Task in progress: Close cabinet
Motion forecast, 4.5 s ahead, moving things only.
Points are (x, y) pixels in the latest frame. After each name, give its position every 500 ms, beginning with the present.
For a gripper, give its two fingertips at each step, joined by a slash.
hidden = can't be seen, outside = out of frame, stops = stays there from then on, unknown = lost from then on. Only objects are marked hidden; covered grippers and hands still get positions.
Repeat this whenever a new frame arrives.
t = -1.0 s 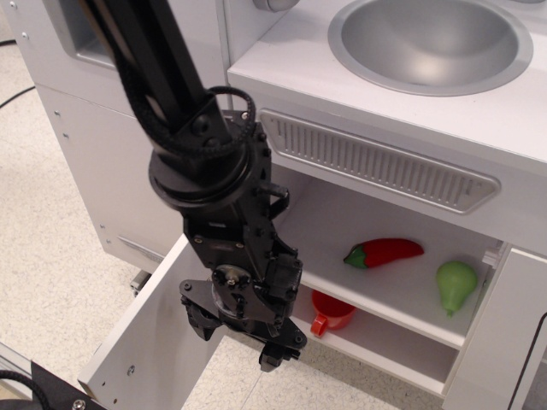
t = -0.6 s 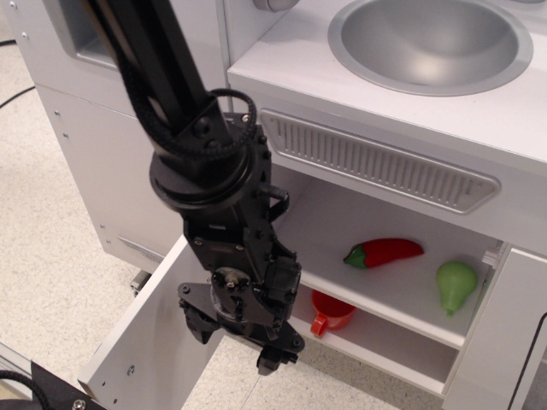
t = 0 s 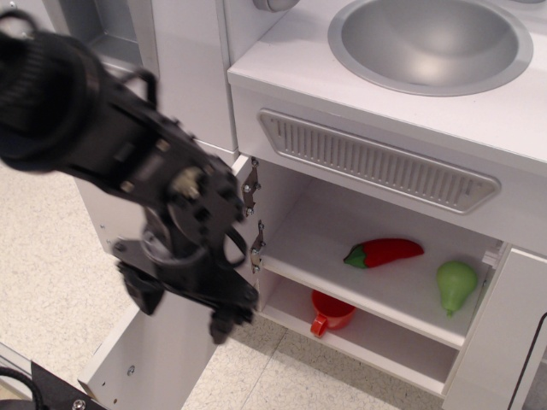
white cabinet door with gray handle: (181, 318) (187, 319) (215, 328) (249, 330) (313, 307) (312, 308) (321, 302) (329, 296) (344, 284) (360, 262)
black robot gripper: (148, 313)/(218, 343) (126, 298)/(195, 327) (172, 321)/(246, 344) (228, 337)/(306, 354) (324, 325)/(403, 335) (295, 322)/(376, 335) (289, 333)/(365, 345) (284, 344)/(355, 355) (303, 343)/(368, 351) (336, 319)/(400, 320)

